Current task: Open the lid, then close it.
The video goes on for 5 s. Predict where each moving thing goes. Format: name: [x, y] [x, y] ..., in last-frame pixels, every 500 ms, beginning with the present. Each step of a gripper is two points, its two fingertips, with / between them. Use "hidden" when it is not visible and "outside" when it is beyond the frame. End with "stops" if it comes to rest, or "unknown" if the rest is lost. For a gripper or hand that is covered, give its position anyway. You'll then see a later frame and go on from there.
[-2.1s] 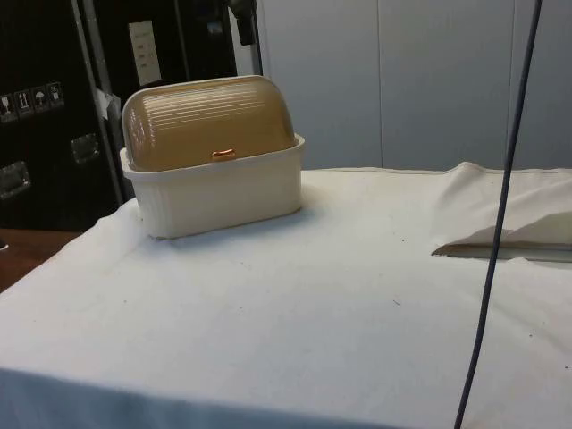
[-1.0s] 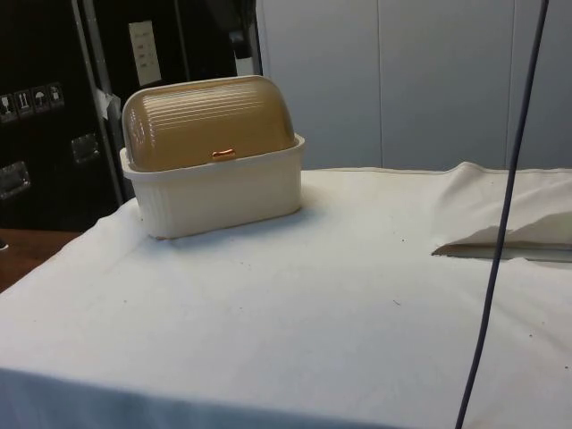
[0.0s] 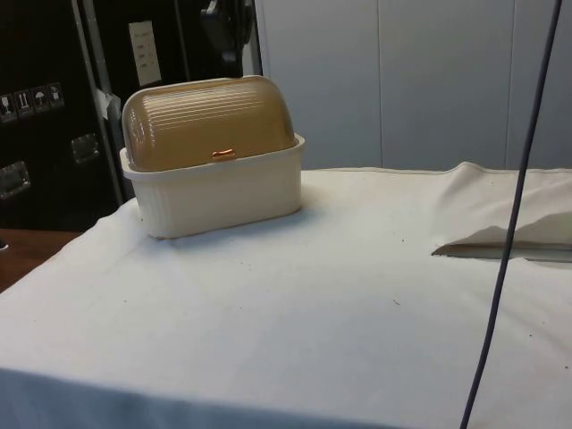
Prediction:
black robot gripper: [233, 78]/[236, 76] [232, 99]/[235, 97] [231, 119]/[234, 118] [234, 138]/[237, 136] [237, 151]/[241, 149] [239, 161]/[242, 159] [237, 163]/[240, 161] [236, 163]/[240, 161] [237, 164]/[241, 162] [237, 167]/[240, 165] [232, 174]/[236, 172]

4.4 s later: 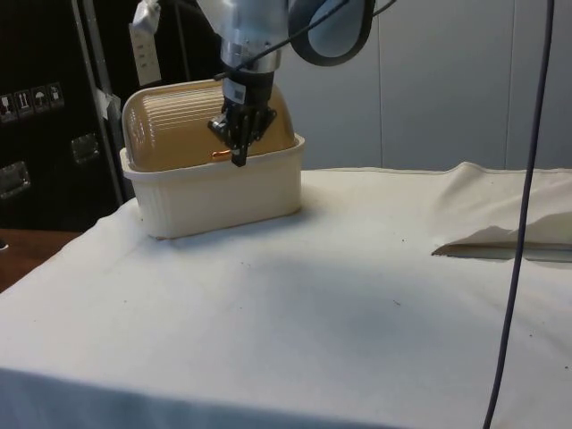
black robot gripper: [238, 165]/[241, 164] [233, 173]/[237, 171] [228, 180]/[232, 178] [225, 181]/[228, 179] [224, 174]/[227, 172] [222, 174]/[225, 172] [225, 175]/[227, 172] [233, 175]/[234, 172] [238, 176]/[239, 173] [239, 179]/[239, 176] [240, 182]/[239, 179]

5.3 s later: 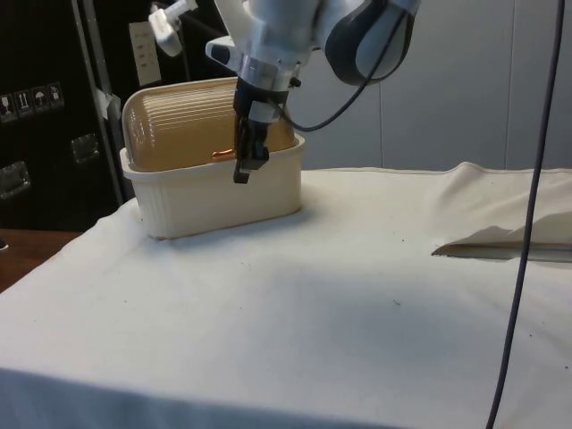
black robot gripper: [241, 183]/[239, 181] [243, 182]/[240, 181] [239, 182]/[236, 181] [235, 178]/[232, 177] [232, 175]/[229, 173] [229, 172]/[226, 171] [227, 171]/[224, 169] [228, 170]/[224, 169] [229, 173]/[226, 170] [227, 174]/[223, 172] [224, 175]/[220, 173]

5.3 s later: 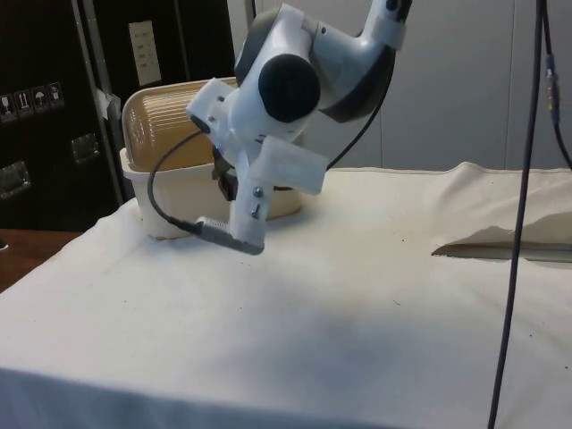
amber ribbed bread box lid: [211, 124] [211, 124] [211, 124] [211, 124] [211, 124] [211, 124] [211, 124] [211, 121] [210, 117] [209, 112] [208, 106]
black robot gripper: [222, 176]/[218, 173] [223, 173]/[219, 169] [225, 170]/[220, 165] [225, 168]/[220, 161] [225, 166]/[220, 156] [226, 165]/[220, 150] [224, 161]/[220, 149] [222, 152]/[219, 143] [220, 140]/[217, 132] [217, 128]/[214, 121] [213, 109]/[212, 102]

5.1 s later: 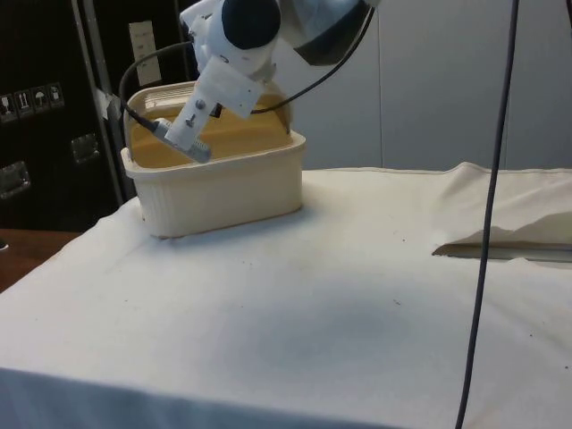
black robot gripper: [213, 105]/[211, 98] [209, 97]/[207, 90] [206, 88]/[205, 81] [205, 85]/[203, 78] [203, 83]/[201, 77] [201, 82]/[199, 76] [196, 79]/[194, 75] [189, 75]/[187, 72] [186, 68]/[184, 64] stops

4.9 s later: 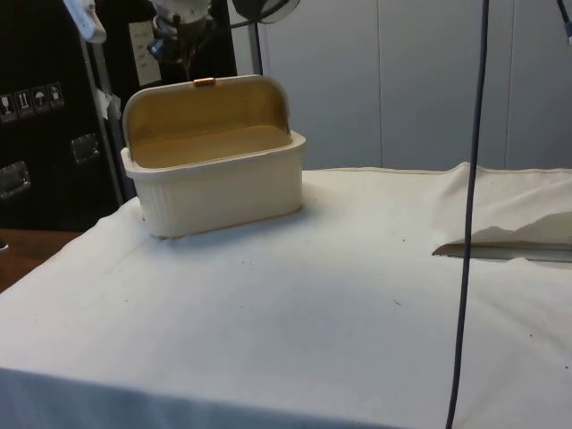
black robot gripper: [188, 67]/[186, 63] [190, 69]/[189, 65] [195, 68]/[193, 65] [199, 72]/[198, 68] [203, 82]/[202, 77] [205, 84]/[204, 79] [204, 84]/[203, 79] [203, 84]/[202, 79] [204, 85]/[203, 80] stops

